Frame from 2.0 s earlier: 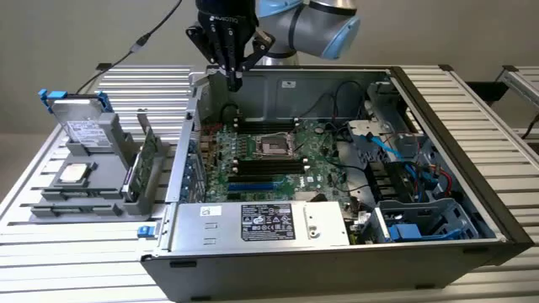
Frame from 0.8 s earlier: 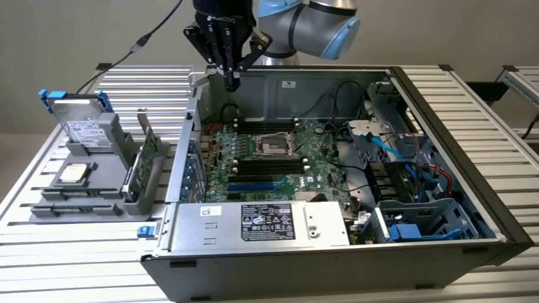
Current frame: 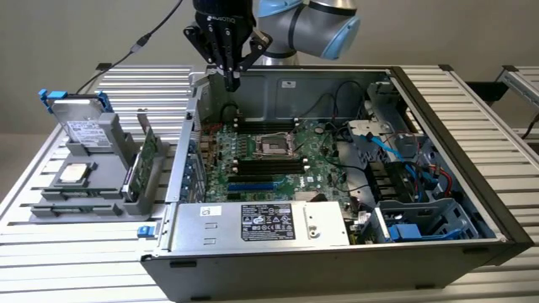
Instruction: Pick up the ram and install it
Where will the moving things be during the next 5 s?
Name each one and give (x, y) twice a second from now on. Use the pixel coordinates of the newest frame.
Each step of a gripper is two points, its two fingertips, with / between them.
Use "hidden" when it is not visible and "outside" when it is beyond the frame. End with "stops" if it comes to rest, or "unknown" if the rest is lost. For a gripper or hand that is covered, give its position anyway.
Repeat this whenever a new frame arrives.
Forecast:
gripper: (232, 87)/(232, 87) (232, 87)/(232, 87) (231, 87)/(231, 87) (229, 87)/(229, 87) (223, 87)/(223, 87) (218, 87)/(218, 87) (214, 87)/(214, 87) (210, 87)/(210, 87) (203, 86)/(203, 86) (193, 86)/(193, 86) (181, 86)/(180, 86)

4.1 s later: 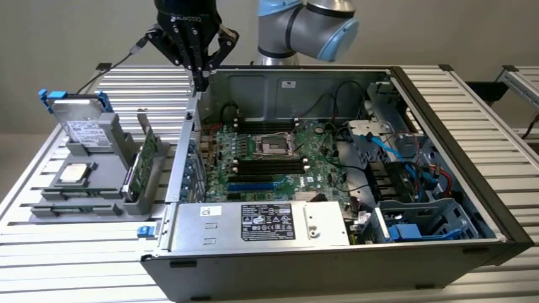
gripper: (201, 86)/(201, 86) (191, 86)/(190, 86) (178, 86)/(178, 86) (165, 85)/(165, 85) (152, 85)/(152, 85) (140, 84)/(140, 84) (126, 84)/(125, 84) (111, 85)/(111, 85) (97, 85)/(97, 85) (82, 85)/(82, 85) (68, 87)/(68, 87)

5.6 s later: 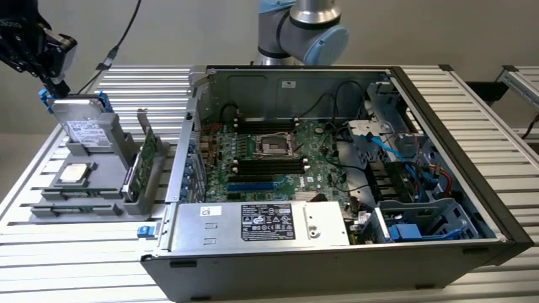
gripper: (60, 94)/(60, 93) (56, 100)/(56, 100) (56, 100)/(56, 100) (56, 100)/(56, 100) (56, 100)/(56, 100) (56, 100)/(56, 100) (56, 101)/(56, 101) (56, 102)/(56, 102) (57, 103)/(56, 103) stops

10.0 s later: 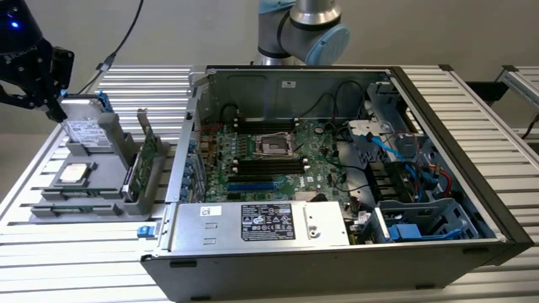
gripper: (58, 117)/(58, 117) (58, 117)/(58, 117) (57, 118)/(57, 118) (57, 118)/(57, 119) (57, 119)/(57, 119) (57, 119)/(57, 119) (56, 119)/(56, 120) (58, 117)/(54, 123) (56, 116)/(49, 128) (51, 125)/(44, 137) (49, 137)/(41, 150)

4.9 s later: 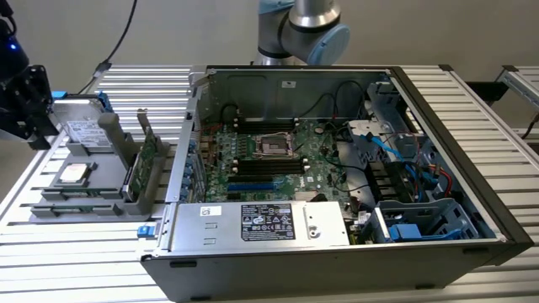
gripper: (49, 135)/(42, 147) (48, 146)/(40, 159) (49, 153)/(41, 166) (53, 157)/(46, 170) (55, 159)/(48, 172) (58, 163)/(51, 176) (61, 166)/(54, 179) (63, 170)/(56, 183) (65, 173)/(59, 186) (68, 176)/(62, 189) (70, 180)/(64, 193)

